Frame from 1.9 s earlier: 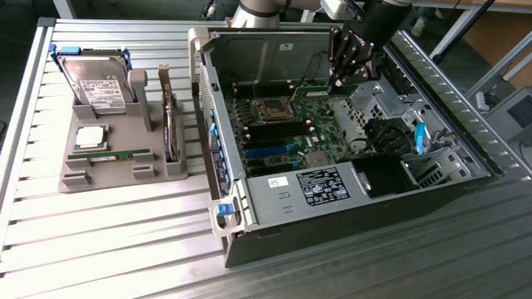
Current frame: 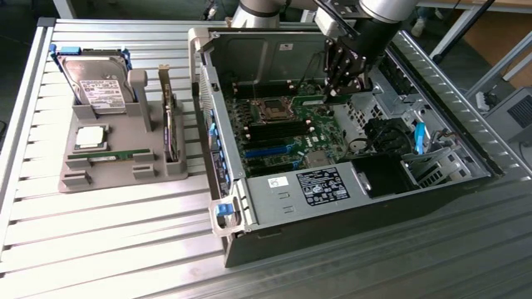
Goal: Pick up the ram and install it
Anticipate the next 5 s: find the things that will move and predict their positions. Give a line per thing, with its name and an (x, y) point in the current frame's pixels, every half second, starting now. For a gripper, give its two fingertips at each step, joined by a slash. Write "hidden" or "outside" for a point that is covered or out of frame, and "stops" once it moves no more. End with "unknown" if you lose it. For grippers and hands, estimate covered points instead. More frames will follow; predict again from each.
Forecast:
green RAM stick: (321, 101) (320, 103) (319, 104) (319, 105) (318, 106) (318, 107) (317, 108) (317, 109) stops
gripper: (326, 97)/(327, 99) (326, 99)/(326, 100) (325, 100)/(326, 101) (325, 101)/(325, 102) (324, 102)/(325, 103) (323, 103)/(324, 104) (323, 104)/(323, 106) (322, 106)/(323, 107) (322, 107)/(322, 108) stops

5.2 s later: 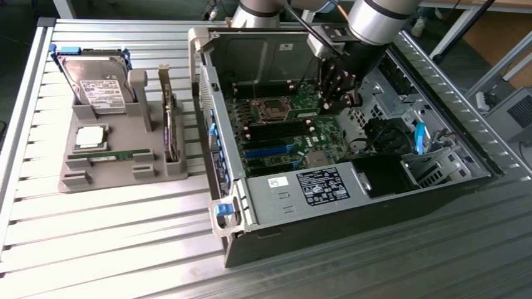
green RAM stick: (315, 113) (314, 115) (314, 116) (313, 117) (313, 118) (312, 119) (311, 120) (311, 121) (304, 122) (297, 123) (291, 124)
gripper: (320, 110)/(321, 111) (320, 111)/(320, 112) (319, 112)/(319, 113) (319, 113)/(319, 114) (318, 114)/(319, 115) (317, 116)/(318, 116) (317, 117)/(317, 118) (316, 118)/(317, 119) (313, 118)/(313, 119) (304, 118)/(304, 119) (297, 120)/(297, 121)

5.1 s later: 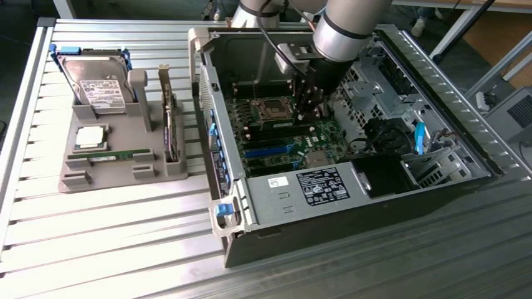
green RAM stick: (289, 124) (285, 126) (282, 127) stops
gripper: (296, 120)/(296, 121) (290, 123)/(290, 124) (289, 125)/(289, 126) stops

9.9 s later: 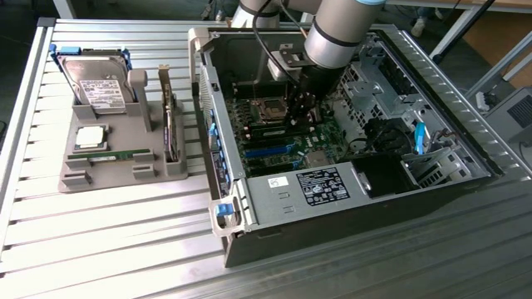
gripper: (290, 123)/(291, 127) (290, 121)/(292, 125) (290, 120)/(290, 120) (294, 119)/(294, 119) (298, 119)/(298, 119) (302, 118)/(302, 118) (304, 118)/(304, 118) (306, 117)/(306, 117) (309, 117)/(309, 117) (311, 117)/(311, 117) (315, 117)/(315, 117)

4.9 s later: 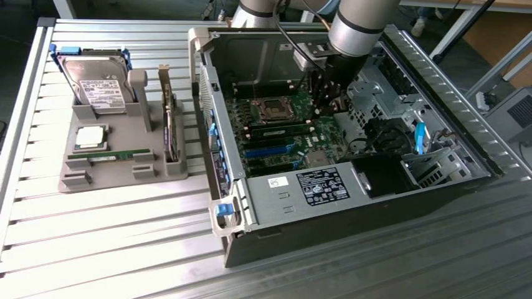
gripper: (315, 117)/(315, 117) (314, 117)/(314, 117) (309, 118)/(309, 118) (306, 120)/(306, 120) (309, 122)/(309, 122) (310, 125)/(310, 125) (311, 126)/(311, 126) (313, 121)/(313, 121) (301, 123)/(301, 123) (290, 124)/(290, 124) (280, 125)/(280, 125)

